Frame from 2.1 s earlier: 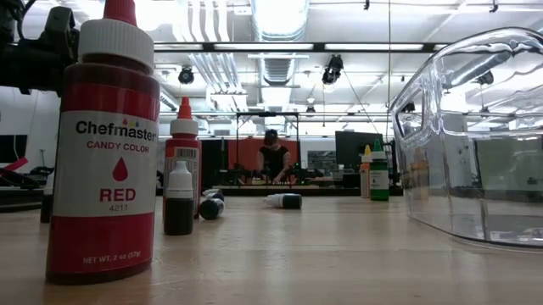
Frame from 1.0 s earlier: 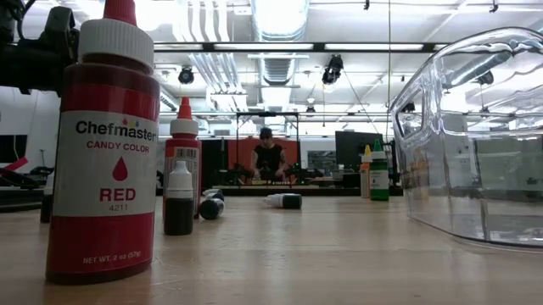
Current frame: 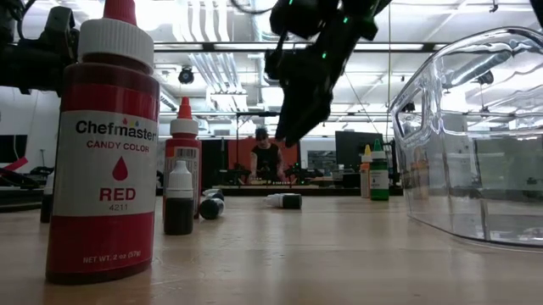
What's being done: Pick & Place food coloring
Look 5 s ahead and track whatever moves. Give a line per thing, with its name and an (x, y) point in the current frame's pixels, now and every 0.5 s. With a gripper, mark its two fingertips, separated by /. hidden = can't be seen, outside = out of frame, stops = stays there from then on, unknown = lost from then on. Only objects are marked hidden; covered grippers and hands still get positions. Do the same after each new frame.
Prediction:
right gripper: (277, 139)/(288, 146) (258, 173)/(268, 179) (264, 184)/(274, 186) (269, 194)/(280, 193) (270, 197)/(276, 196) (270, 197)/(273, 199) (270, 192)/(274, 194) (265, 199)/(269, 201) (250, 203)/(253, 206) (257, 203)/(259, 207) (269, 203)/(271, 208)

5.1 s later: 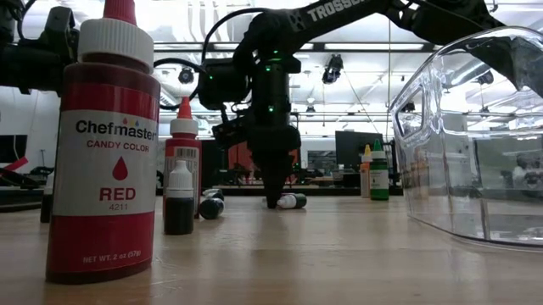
small dark food coloring bottle with white cap: (281, 200) (280, 200) (276, 196) (268, 152) (275, 87) (309, 41) (368, 20) (400, 34) (442, 50) (488, 57) (526, 71)
right gripper: (271, 203)/(272, 208) (276, 203)/(278, 207) (271, 200)/(274, 203) (265, 154)/(267, 156) (273, 91)/(269, 89) (310, 47)/(304, 42) (368, 29)/(362, 25) (396, 42)/(393, 35) (435, 58)/(438, 49) (480, 63)/(489, 56) (518, 76)/(528, 70)

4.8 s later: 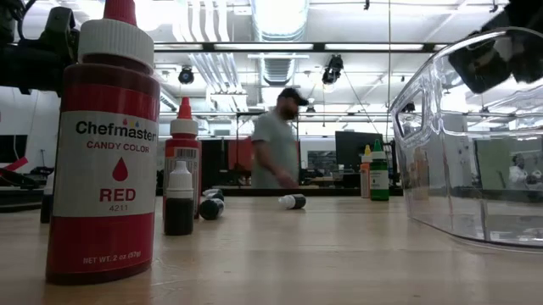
small dark food coloring bottle with white cap: (515, 60) (541, 87) hidden hidden hidden hidden hidden hidden hidden hidden hidden
right gripper: (507, 65)/(519, 59) (535, 91)/(541, 87) outside outside outside outside outside outside outside outside outside

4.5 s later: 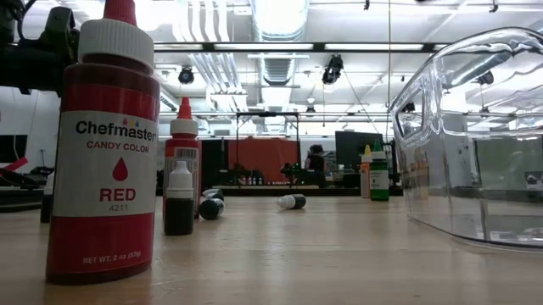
right gripper: outside outside outside outside outside (267, 120)/(291, 116) (273, 162)/(301, 162) (271, 189)/(302, 192) (269, 198)/(304, 204) (269, 203)/(303, 210) (269, 204)/(298, 210)

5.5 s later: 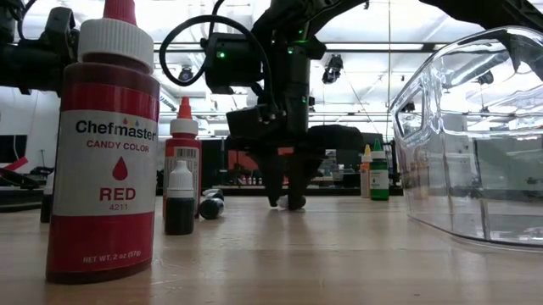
small dark food coloring bottle with white cap: (291, 202) (300, 180) (309, 159) (317, 138) (379, 113) (440, 88) (484, 65) (506, 28) (523, 17) hidden hidden
right gripper: (274, 206)/(294, 209) (285, 183)/(302, 186) (296, 161)/(310, 164) (306, 138)/(318, 141) (368, 112)/(380, 113) (429, 87)/(442, 86) (475, 65)/(489, 62) (499, 29)/(514, 25) (517, 19)/(532, 14) outside outside

